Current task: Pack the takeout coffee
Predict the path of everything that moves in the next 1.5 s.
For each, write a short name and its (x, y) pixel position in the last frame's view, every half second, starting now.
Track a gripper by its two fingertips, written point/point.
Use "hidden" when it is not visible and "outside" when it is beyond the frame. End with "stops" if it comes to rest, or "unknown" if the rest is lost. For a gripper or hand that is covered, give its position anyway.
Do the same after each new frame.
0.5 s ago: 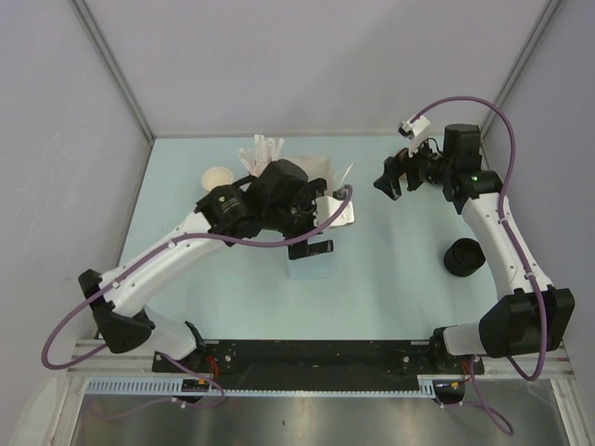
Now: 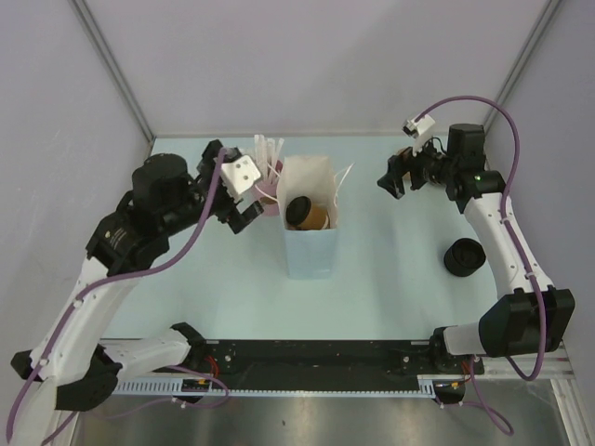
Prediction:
robot's left gripper: (240, 164)/(265, 201) (197, 153)/(235, 175) (119, 99)/(169, 108) (102, 110)/(153, 116)
robot's right gripper: (379, 182)/(402, 162) (400, 164)/(431, 150) (447, 113)/(494, 102) (531, 85)/outside

